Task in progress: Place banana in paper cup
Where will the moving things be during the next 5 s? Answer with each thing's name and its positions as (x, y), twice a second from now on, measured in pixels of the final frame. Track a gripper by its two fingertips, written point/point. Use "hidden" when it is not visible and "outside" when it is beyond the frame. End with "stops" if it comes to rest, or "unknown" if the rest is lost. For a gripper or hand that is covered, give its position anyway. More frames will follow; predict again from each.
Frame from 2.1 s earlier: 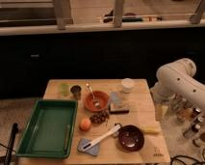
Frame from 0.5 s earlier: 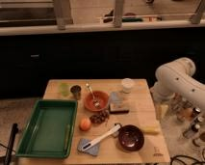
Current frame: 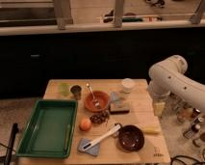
robot's right gripper: (157, 116)/(148, 93) (156, 113)/(145, 91) (160, 121)/(150, 98) (159, 128)/(151, 104) (158, 134)/(150, 109) (157, 142)/(148, 116) (156, 148)/(148, 122) (155, 150)/(149, 125) (153, 149)/(147, 125) stops

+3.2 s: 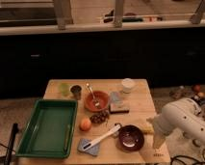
yellow banana: (150, 130) (150, 129) (150, 128) (150, 127) (150, 127) (150, 126) (149, 125) (149, 124) (149, 123) (149, 122) (146, 118)
robot's right gripper: (156, 149)/(148, 123) (155, 150)/(148, 125) (153, 148)/(147, 124) (152, 148)/(147, 125) (152, 148)/(147, 125) (153, 147)/(147, 125) (152, 146)/(147, 126) (151, 142)/(148, 130) (151, 134)/(151, 132) (149, 125)/(149, 123) (146, 116)/(145, 115)

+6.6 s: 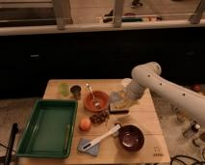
yellow banana: (126, 105) (126, 103) (130, 100) (131, 97) (132, 94) (133, 91) (134, 87) (134, 84) (134, 81) (130, 80) (127, 79)
robot's right gripper: (128, 108)/(124, 101) (127, 104)/(127, 102) (129, 101)/(129, 99) (130, 99)/(130, 98) (132, 95)/(132, 94) (134, 91)/(133, 90) (134, 87)/(134, 86) (135, 84)/(134, 83) (133, 81)/(133, 80) (130, 82)/(129, 78) (129, 86)/(125, 73)

